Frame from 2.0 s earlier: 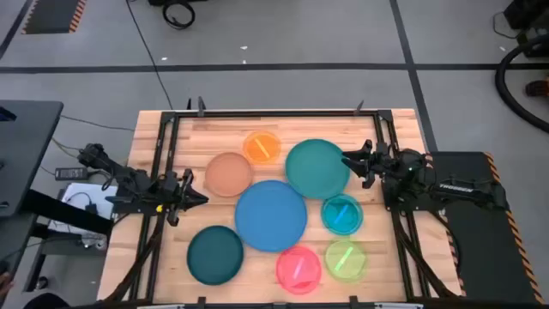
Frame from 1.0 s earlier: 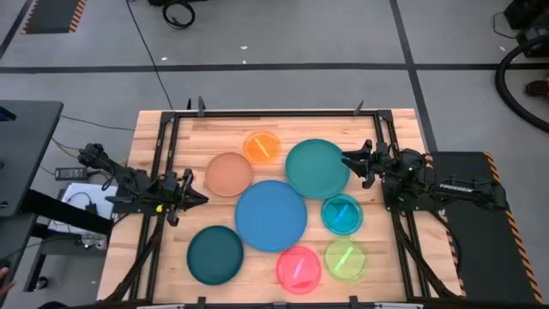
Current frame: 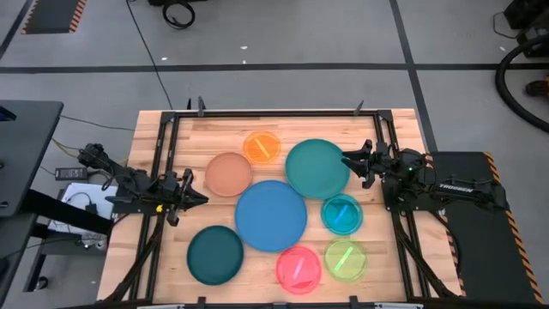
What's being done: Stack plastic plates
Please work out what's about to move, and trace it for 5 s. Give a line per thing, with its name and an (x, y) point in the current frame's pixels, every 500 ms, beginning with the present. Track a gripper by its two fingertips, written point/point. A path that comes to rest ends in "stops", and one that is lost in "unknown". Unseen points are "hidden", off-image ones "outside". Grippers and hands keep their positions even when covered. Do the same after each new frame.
robot's left gripper: (208, 199)/(208, 201) (208, 199)/(208, 201) (208, 199)/(207, 201) (203, 189)/(202, 191) (202, 188)/(201, 190) (202, 188)/(201, 190) (206, 179)/(206, 181) (209, 164)/(211, 172) (219, 169)/(221, 177) (224, 172)/(227, 180) (226, 173)/(229, 180)
robot's right gripper: (341, 158)/(341, 152) (341, 158)/(341, 152) (341, 158)/(341, 152) (341, 158)/(341, 152) (341, 158)/(341, 152) (341, 159)/(342, 152) (353, 149)/(353, 142) (347, 150)/(347, 143) (317, 152)/(319, 146) (306, 176)/(307, 168) (308, 199)/(308, 191)

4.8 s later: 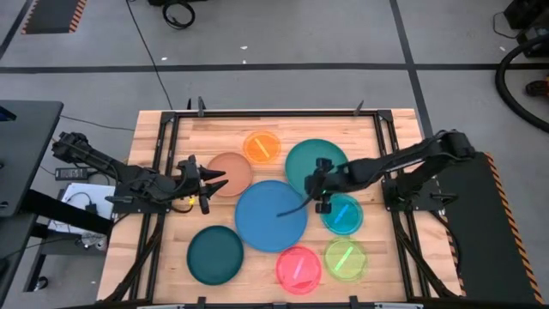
large teal plate: (317, 169) (317, 169) (317, 166) (308, 167) (279, 200) (274, 208) (269, 214) stops
robot's left gripper: (226, 173)/(229, 180) (225, 173)/(228, 181) (226, 173)/(228, 181) (225, 174)/(228, 181) (225, 169)/(228, 177) (226, 169)/(229, 176) (226, 171)/(229, 178) (227, 210)/(227, 217) (216, 226)/(219, 233) (209, 226)/(213, 233) (206, 222)/(210, 229)
robot's right gripper: (309, 193)/(309, 184) (312, 200)/(312, 192) (314, 197)/(314, 194) (314, 192)/(314, 191) (301, 230)/(300, 229) (297, 234)/(296, 233) (300, 235)/(294, 230) (303, 227)/(298, 220) stops

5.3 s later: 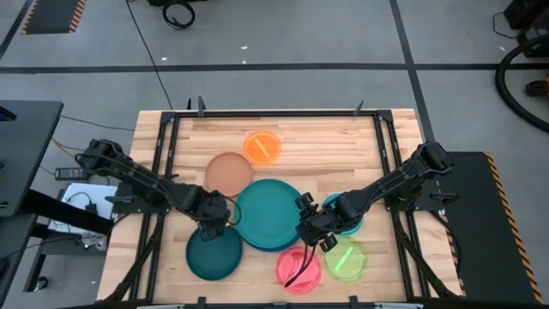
dark teal plate: (214, 251) (213, 245) (215, 251) (215, 251) (215, 251) (214, 254) (208, 257) (227, 249) (247, 236) (263, 221) (269, 215)
robot's left gripper: (207, 214)/(210, 222) (206, 216)/(208, 223) (206, 217)/(209, 223) (207, 220)/(210, 227) (208, 221)/(210, 227) (208, 227)/(208, 227) (203, 228)/(203, 229) (214, 221)/(215, 222) (243, 200)/(243, 200) (255, 193)/(256, 194) (254, 194)/(255, 197)
robot's right gripper: (305, 229)/(301, 221) (306, 230)/(302, 221) (305, 230)/(300, 222) (305, 230)/(300, 222) (305, 230)/(300, 222) (305, 230)/(300, 222) (306, 228)/(302, 220) (309, 219)/(306, 211) (312, 208)/(309, 199) stops

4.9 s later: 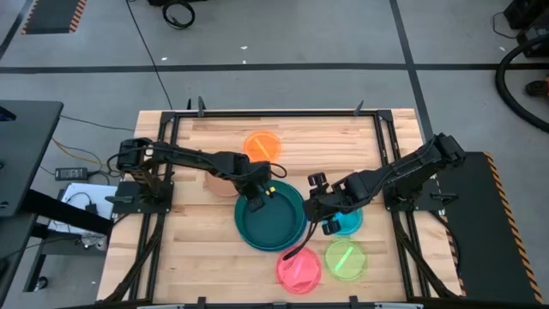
terracotta plate: (228, 174) (228, 174) (228, 174) (229, 174) (226, 171) (244, 182) (266, 198) (269, 216) stops
robot's left gripper: (254, 195)/(255, 197) (241, 186)/(243, 192) (226, 190)/(226, 197) (226, 191)/(226, 197) (220, 193)/(220, 194) (236, 201)/(236, 201) (258, 223)/(258, 224) (256, 238)/(256, 239) (258, 235)/(256, 240) (255, 212)/(253, 219) (257, 191)/(255, 197)
robot's right gripper: (311, 210)/(309, 201) (312, 212)/(309, 203) (311, 217)/(308, 208) (311, 217)/(308, 208) (310, 217)/(308, 208) (310, 217)/(307, 208) (319, 212)/(317, 203) (319, 212)/(317, 203) (318, 212)/(316, 203) (318, 214)/(316, 205) (319, 220)/(317, 211)

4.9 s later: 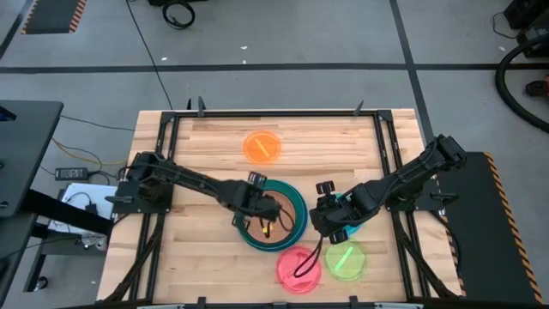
robot's left gripper: (256, 195)/(254, 201) (255, 176)/(254, 182) (255, 163)/(254, 169) (259, 159)/(258, 165) (260, 155)/(259, 162) (261, 154)/(260, 160) (260, 162)/(259, 169) (245, 162)/(244, 168) (240, 156)/(239, 165) (246, 156)/(244, 165) (252, 155)/(250, 162)

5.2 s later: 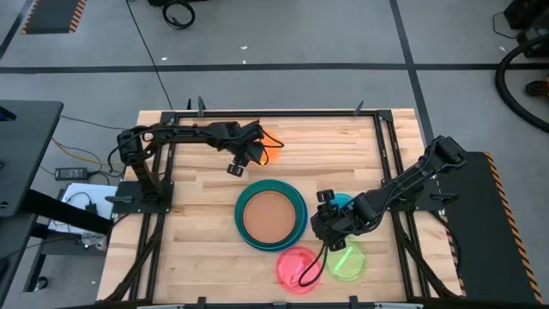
translucent orange plate: (262, 147) (262, 148) (263, 152) (265, 156) (267, 160) (269, 182) (272, 203) (273, 217) stops
robot's left gripper: (252, 154)/(249, 161) (252, 155)/(249, 161) (251, 158)/(248, 163) (248, 161)/(248, 161) (255, 174)/(255, 174) (260, 216)/(260, 216) (258, 231)/(258, 231) (254, 227)/(252, 229) (268, 233)/(264, 240) (279, 258)/(272, 262) (281, 267)/(274, 270)
robot's right gripper: (317, 225)/(315, 216) (316, 225)/(314, 216) (315, 226)/(313, 217) (313, 226)/(311, 218) (320, 214)/(319, 206) stops

